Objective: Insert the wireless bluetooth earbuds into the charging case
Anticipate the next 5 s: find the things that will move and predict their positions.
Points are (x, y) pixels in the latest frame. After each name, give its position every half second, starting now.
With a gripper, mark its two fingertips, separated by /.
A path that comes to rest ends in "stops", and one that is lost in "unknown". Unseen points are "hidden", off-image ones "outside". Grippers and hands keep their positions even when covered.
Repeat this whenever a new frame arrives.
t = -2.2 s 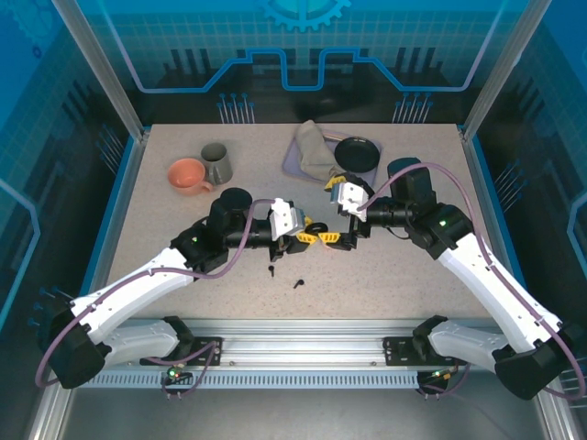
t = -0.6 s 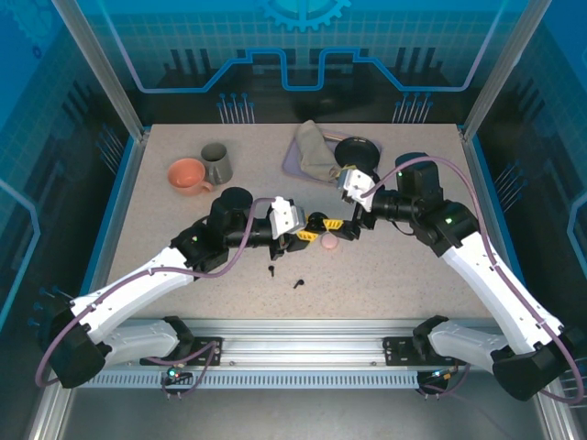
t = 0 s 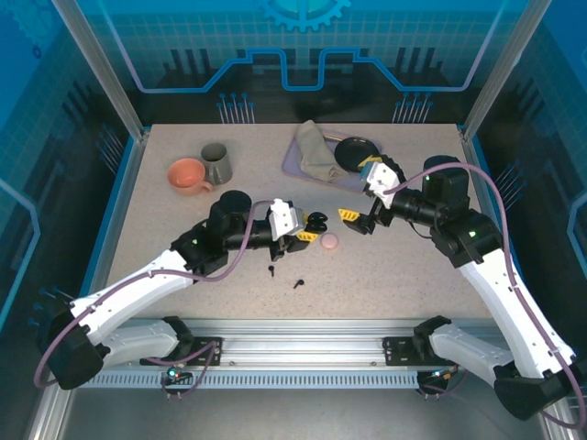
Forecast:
black charging case: (316, 223) (293, 219) (255, 208) (239, 213) (237, 216) (235, 220) (233, 223) (233, 224) (232, 225) (234, 225) (242, 222)
robot's left gripper: (315, 227)/(316, 234) (290, 221)/(293, 228) (255, 213)/(260, 219) (241, 216)/(246, 222) (236, 220)/(240, 227) (238, 225)/(242, 232) (237, 226)/(241, 233) (236, 227)/(240, 234) (235, 229)/(239, 236) (236, 229)/(240, 236) (241, 227)/(245, 233)
robot's right gripper: (342, 208)/(360, 169) (356, 198)/(386, 180) (337, 238)/(354, 238) (289, 257)/(305, 256) (266, 269)/(281, 266) (266, 273)/(280, 269) (266, 270)/(279, 267) (267, 271)/(278, 267) (269, 271)/(276, 268) (281, 270)/(287, 268) (288, 263)/(294, 261)

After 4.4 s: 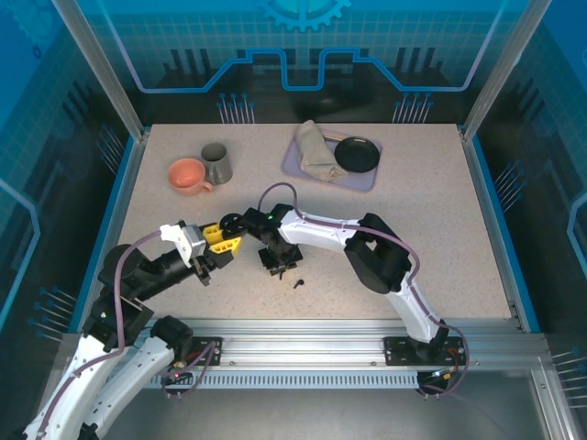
black charging case: (232, 225) (240, 223) (248, 220) (262, 218) (285, 219) (295, 219) (295, 220) (296, 222) (296, 223) stops
black earbud: (282, 273) hidden hidden hidden (317, 203) (298, 214) (294, 217) (295, 220) (295, 222) (297, 224) (300, 225)
robot's left gripper: (236, 229)/(239, 236) (240, 227)/(244, 234) (245, 224)/(249, 231) (262, 222)/(265, 227) (286, 225)/(289, 231) (296, 225)/(298, 231) (296, 226)/(298, 232) (296, 227)/(298, 234) (296, 229)/(298, 236) stops
robot's right gripper: (278, 272)/(285, 270) (288, 264)/(294, 262) (299, 254)/(305, 252) (323, 210)/(328, 208) (318, 198)/(322, 193) (300, 213)/(302, 207) (297, 217)/(299, 210) (296, 220)/(298, 214) (297, 223)/(299, 216) (298, 224)/(300, 217) (302, 223)/(304, 216)

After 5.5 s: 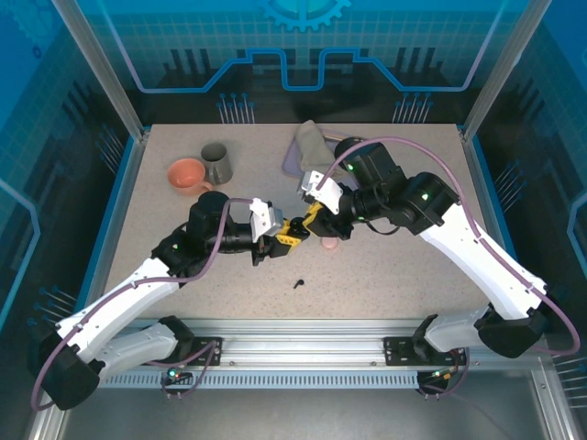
robot's right gripper: (306, 225)/(308, 218) (303, 227)/(305, 220) (302, 228)/(304, 221) (303, 229)/(305, 223) (302, 231)/(304, 225) (301, 232)/(303, 226) (300, 233)/(301, 226) (298, 232)/(300, 225) (297, 229)/(299, 221) (295, 231)/(299, 215) (326, 199)/(342, 177)

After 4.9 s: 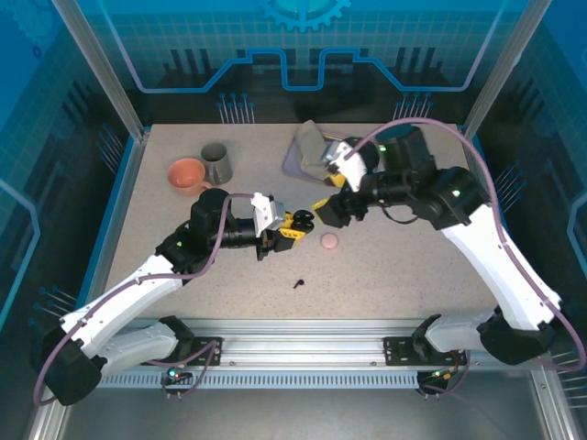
black charging case: (303, 221) (292, 220) (284, 223) (279, 226) (276, 229) (274, 231) (273, 231) (272, 232) (275, 228) (278, 222) (300, 226)
black earbud: (299, 225) (288, 224) (280, 227) (275, 230) (272, 233) (270, 235) (269, 236) (269, 237) (271, 233) (274, 226) (297, 229)
robot's left gripper: (302, 226)/(303, 233) (292, 225)/(294, 231) (282, 226)/(284, 233) (278, 231)/(280, 239) (275, 234)/(278, 241) (275, 234)/(277, 242) (274, 235)/(276, 243) (274, 236)/(276, 244) (274, 237)/(276, 244) (279, 227)/(282, 233) (300, 231)/(303, 236)
robot's right gripper: (314, 208)/(326, 184) (343, 219)/(363, 216) (321, 269)/(338, 279) (290, 273)/(303, 285) (296, 278)/(306, 288) (295, 277)/(304, 286) (296, 280)/(304, 287) (299, 282)/(303, 285) (307, 272)/(311, 275) (329, 255)/(333, 258) (343, 225)/(347, 227)

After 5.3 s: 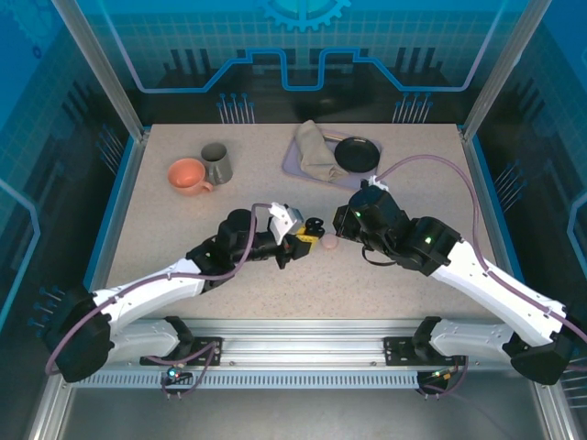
black charging case: (314, 228) (316, 226) (316, 225) (316, 225) (316, 224) (316, 223) (317, 222) (317, 221) (320, 217) (322, 212) (322, 212)
black earbud: (310, 231) (312, 228) (312, 228) (312, 228) (312, 227) (312, 226) (313, 225) (314, 225) (315, 221) stops
robot's left gripper: (313, 233)/(316, 239) (316, 230)/(318, 236) (316, 230)/(318, 236) (315, 230)/(318, 236) (316, 229)/(318, 234) (316, 228)/(319, 234) (317, 227)/(320, 233) (318, 227)/(320, 233) (320, 219)/(323, 225) stops
robot's right gripper: (340, 215)/(344, 217) (330, 220)/(334, 221) (323, 221)/(328, 222) (322, 223)/(326, 224) (321, 222)/(326, 223) (321, 221)/(328, 222) (319, 217)/(334, 219) (349, 191)/(377, 192) (334, 201)/(347, 191) (322, 215)/(327, 202) (322, 214)/(325, 201)

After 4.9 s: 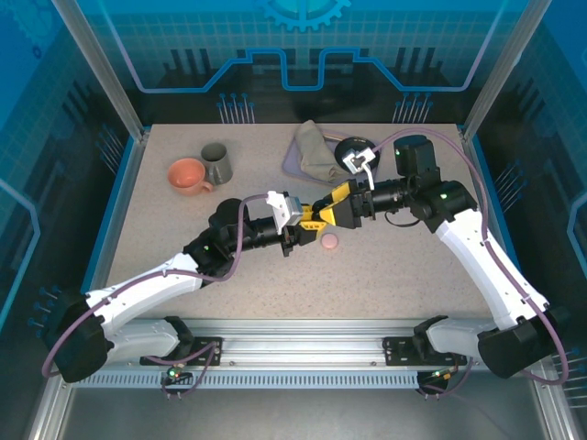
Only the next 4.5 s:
black charging case: (322, 211) (323, 214) (323, 217) (321, 221) (320, 224) (320, 224) (320, 224) (321, 225) (320, 230) (311, 252)
robot's left gripper: (323, 216)/(325, 223) (324, 216)/(326, 223) (323, 219)/(326, 226) (321, 222)/(323, 230) (320, 225)/(322, 232) (320, 225)/(322, 232) (320, 226)/(322, 233) (315, 218)/(320, 241) (282, 216)/(297, 248) (265, 209)/(288, 243)
robot's right gripper: (322, 214)/(325, 202) (324, 215)/(327, 203) (335, 212)/(343, 190) (339, 244)/(337, 205) (327, 241)/(324, 211) (324, 235)/(322, 218) (323, 232)/(322, 221) (325, 228)/(325, 219) (323, 231)/(324, 224) (309, 256)/(310, 252)

